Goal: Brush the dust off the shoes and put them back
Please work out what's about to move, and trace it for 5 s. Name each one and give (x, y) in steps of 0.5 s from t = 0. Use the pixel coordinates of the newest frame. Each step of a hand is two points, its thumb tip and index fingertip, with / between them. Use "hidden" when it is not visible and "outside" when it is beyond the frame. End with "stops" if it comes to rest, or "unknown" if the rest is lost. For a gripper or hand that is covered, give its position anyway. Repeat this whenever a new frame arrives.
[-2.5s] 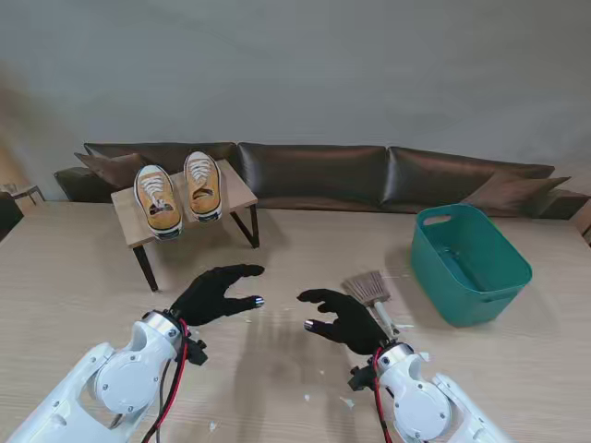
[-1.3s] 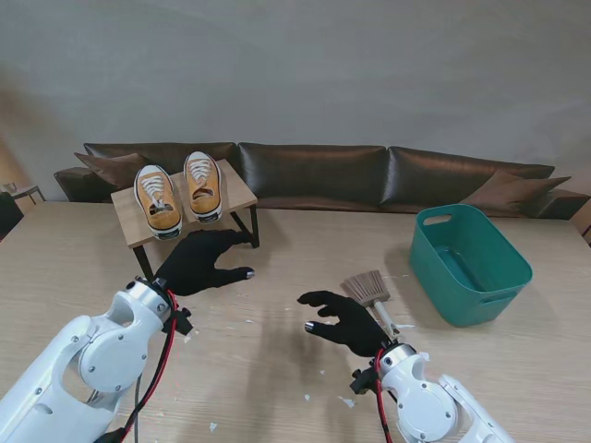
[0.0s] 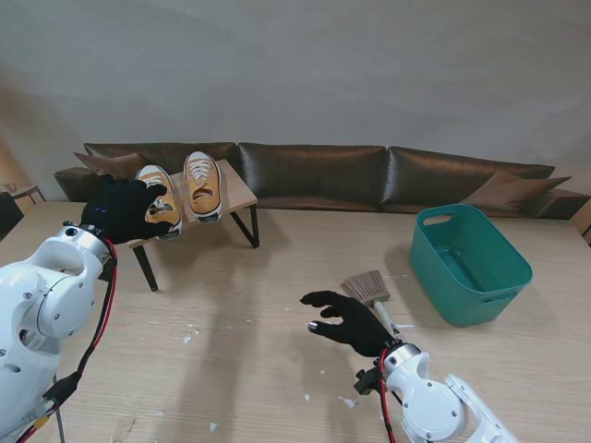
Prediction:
yellow canvas sneaker: (158, 201) (158, 201) (158, 201) (157, 200) (155, 200) (144, 205) (150, 189) (162, 178) (214, 196) (266, 214) (280, 239)
left: (174, 227)/(166, 190) (177, 230)/(169, 199) (179, 233)/(171, 207) (176, 237)/(169, 210) (170, 237)/(169, 208) (160, 239)/(161, 207) (162, 229)/(167, 196) (171, 223)/(179, 189) (217, 237)/(225, 203) (262, 251)/(271, 217) (275, 273)/(284, 240)

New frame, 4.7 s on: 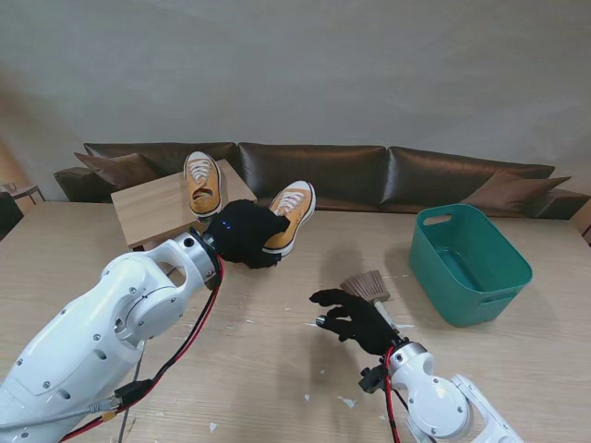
yellow canvas sneaker: (286, 221) (276, 252) (265, 281) (258, 296) (256, 304) stops
left: (281, 257)/(289, 222) (272, 285)/(280, 253) (262, 314)/(270, 283) (253, 335)/(259, 306) (246, 352)/(253, 324) (248, 338)/(255, 304) (246, 302)/(252, 266) (238, 243)/(241, 209) (221, 219)/(220, 185) (214, 222)/(210, 192) (211, 227)/(209, 194)

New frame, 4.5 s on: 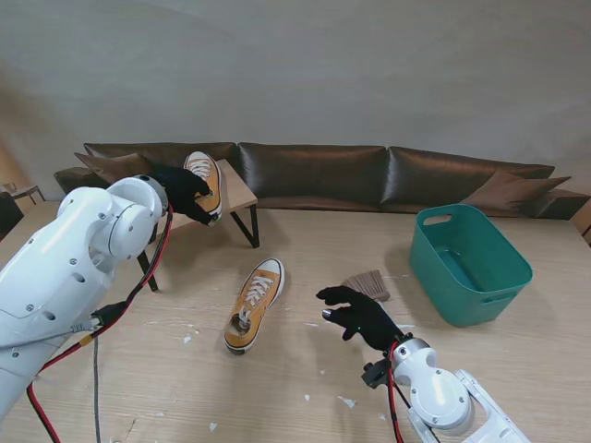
yellow canvas sneaker: (203, 186) (203, 186) (203, 187) (203, 188) (202, 189) (204, 191) (209, 193) (228, 189) (270, 198) (307, 231) (302, 267)
left: (214, 222)/(210, 192) (211, 227)/(209, 194) (211, 230)/(211, 194) (206, 229)/(211, 195) (202, 228)/(212, 197) (201, 227)/(212, 197) (202, 226)/(213, 197) (214, 222)/(228, 192) (251, 231)/(267, 200) (284, 264)/(301, 234) (282, 300)/(299, 270)
right: (323, 314)/(316, 295) (323, 314)/(316, 295) (323, 314)/(317, 296) (323, 314)/(316, 297) (323, 315)/(316, 299) (323, 315)/(316, 300) (323, 316)/(315, 302) (322, 316)/(315, 302) (331, 304)/(324, 289) (343, 285)/(339, 270) (348, 281)/(343, 266)

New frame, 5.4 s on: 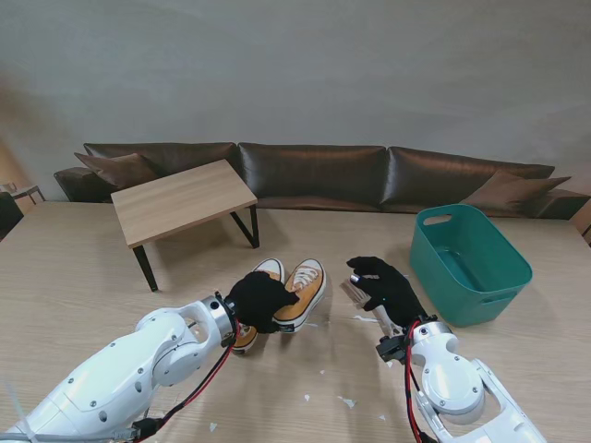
yellow canvas sneaker: (299, 295) (298, 302) (296, 307) stops
left: (281, 328)/(298, 298) (276, 339)/(294, 314) (271, 346)/(289, 324) (265, 329)/(275, 303) (258, 310)/(259, 283) (246, 309)/(244, 282) (240, 306)/(236, 278) (236, 304)/(234, 277) stops
right: (352, 278)/(346, 263) (351, 277)/(346, 264) (351, 277)/(345, 264) (349, 279)/(344, 266) (348, 282)/(344, 271) (350, 291)/(355, 280) (360, 302)/(374, 288) (365, 316)/(382, 298) (372, 320)/(386, 301) (374, 320)/(381, 300) (374, 320)/(380, 299)

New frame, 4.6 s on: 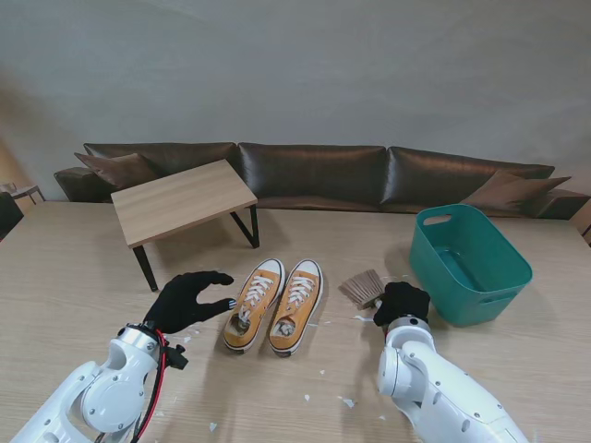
robot's right hand: (387, 314) (387, 312) (387, 313) (385, 319) (384, 317) (375, 320) (376, 318) (378, 323) (384, 321) (383, 317) (383, 324)

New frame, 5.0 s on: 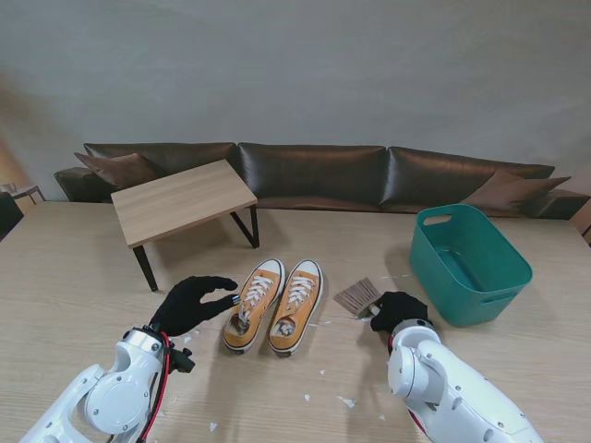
small brush with brown bristles: (368, 304) (365, 307) (362, 309) (361, 301) (352, 283) (316, 269) (289, 271) (288, 275) (299, 276) (288, 279) (283, 281)
right: (372, 326)/(377, 303) (366, 322)/(374, 305) (360, 320)/(370, 307) (356, 316)/(367, 302) (347, 298)/(360, 285) (316, 282)/(327, 266) (292, 281)/(301, 264) (291, 283)/(298, 266) (302, 284)/(307, 266) (290, 288)/(295, 270) (285, 291)/(290, 273)

